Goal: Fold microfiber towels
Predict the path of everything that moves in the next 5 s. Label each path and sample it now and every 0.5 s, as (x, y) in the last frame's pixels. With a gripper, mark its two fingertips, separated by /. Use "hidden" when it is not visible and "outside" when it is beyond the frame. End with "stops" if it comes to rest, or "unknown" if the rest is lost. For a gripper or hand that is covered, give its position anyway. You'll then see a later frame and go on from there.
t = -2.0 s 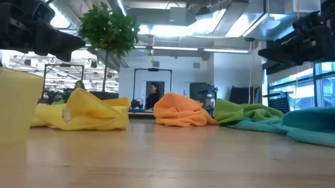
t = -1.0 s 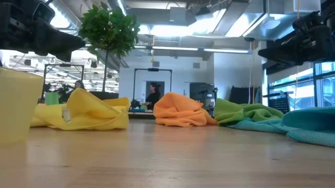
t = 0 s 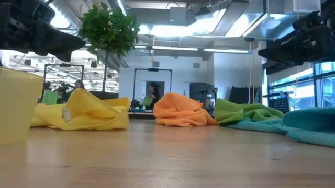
robot's right gripper: (258, 53)/(258, 53) (259, 53)/(258, 53) (259, 53)/(258, 53) (259, 53)/(258, 53) (258, 52)/(258, 52) (260, 40)/(259, 40) outside (268, 9)/(263, 15) (264, 13)/(254, 24) outside outside

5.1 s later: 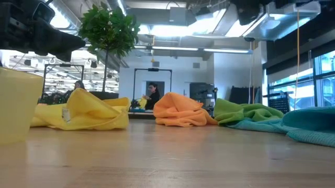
yellow microfiber towel: (82, 112) (82, 112) (82, 112) (82, 112) (82, 112) (83, 110) (85, 103) (88, 97) (104, 91) (129, 87) (139, 90)
robot's right gripper: outside outside (113, 12)/(113, 22) (98, 83)/(103, 78) (100, 88)/(105, 84) (101, 105)/(105, 100) (78, 114)/(82, 110) (92, 66)/(92, 66) (137, 14)/(137, 14) (171, 22)/(171, 22) (169, 30)/(169, 30)

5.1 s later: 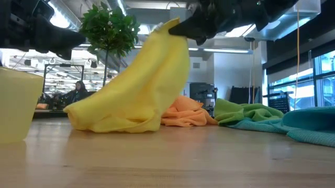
yellow microfiber towel: (140, 91) (144, 93) (149, 90) (162, 93) (162, 93) (161, 92) (161, 93) (162, 94) (162, 91) (162, 83) (164, 72)
robot's left gripper: (85, 40)/(81, 38) (85, 30)/(82, 27) (95, 23)/(91, 19) (126, 40)/(120, 29) (146, 72)/(150, 60) (133, 96)/(140, 86) (149, 109)/(156, 101) (148, 110)/(155, 103) (152, 105)/(152, 105) (137, 64)/(137, 64) (126, 7)/(126, 7)
robot's right gripper: (170, 33)/(170, 33) (171, 39)/(171, 39) (176, 28)/(176, 28) (178, 34)/(178, 34) (178, 33)/(178, 33) (177, 32)/(177, 32) (178, 33)/(178, 33) (179, 36)/(179, 36) (179, 37)/(179, 37) (189, 16)/(189, 16) outside

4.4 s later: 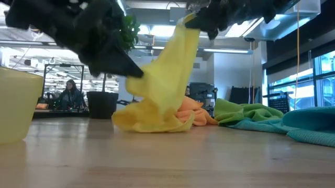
yellow microfiber towel: (162, 86) (163, 74) (165, 63) (166, 55) (169, 58) (171, 61) (176, 77) (185, 101) (184, 110) (184, 122) (183, 124)
robot's left gripper: (141, 74)/(141, 74) (130, 13)/(130, 13) outside outside outside outside outside (106, 61)/(106, 61) (115, 82)/(115, 82) (105, 108)/(105, 108) (112, 108)/(112, 108)
robot's right gripper: (186, 24)/(186, 24) outside outside outside outside outside (284, 24)/(284, 24) (252, 73)/(252, 73) (241, 89)/(241, 89) (236, 115)/(236, 115) (233, 125)/(233, 125)

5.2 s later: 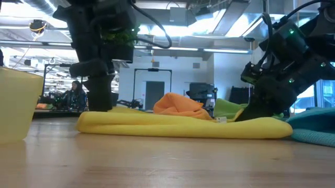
yellow plastic container: (17, 104) (17, 104) (17, 104) (17, 104) (17, 104) (17, 104) (17, 104) (24, 105) stops
robot's left gripper: (110, 108)/(109, 109) (113, 89)/(111, 89) (120, 84)/(118, 83) (115, 75)/(111, 73) (105, 83)/(102, 82) (109, 85)/(107, 84) (90, 106)/(87, 107) (94, 126)/(90, 129) (85, 122)/(80, 124) (112, 103)/(110, 105) (114, 111)/(113, 112)
robot's right gripper: (234, 125)/(234, 126) (221, 99)/(221, 101) (221, 99)/(221, 101) (219, 97)/(224, 97) (221, 101)/(225, 102) (217, 78)/(217, 81) (226, 73)/(219, 79) (210, 83)/(203, 89) (208, 88)/(200, 95) (221, 84)/(208, 92) (190, 107)/(184, 112)

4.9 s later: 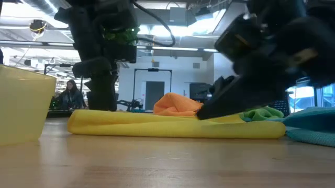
yellow microfiber towel: (178, 124) (179, 126) (180, 128) stops
yellow plastic container: (24, 105) (24, 105) (24, 105) (24, 105) (24, 105) (24, 105) (24, 105) (24, 105) (22, 105) (16, 104) (12, 103)
robot's left gripper: (115, 110)/(114, 111) (113, 118)/(112, 120) (114, 118)/(114, 121) (107, 114)/(106, 117) (140, 81)/(140, 81) (141, 97)/(140, 97) (139, 104)/(138, 104) (146, 95)/(145, 94) (117, 94)/(112, 91) (82, 111)/(77, 111) (135, 87)/(133, 85)
robot's right gripper: (205, 110)/(195, 115) (174, 129)/(172, 131) (197, 146)/(192, 147) (199, 136)/(189, 139) (199, 89)/(194, 92) (200, 107)/(199, 108) (204, 118)/(204, 118) (203, 102)/(203, 103) (217, 90)/(216, 91) (216, 90)/(215, 91) (219, 102)/(218, 102)

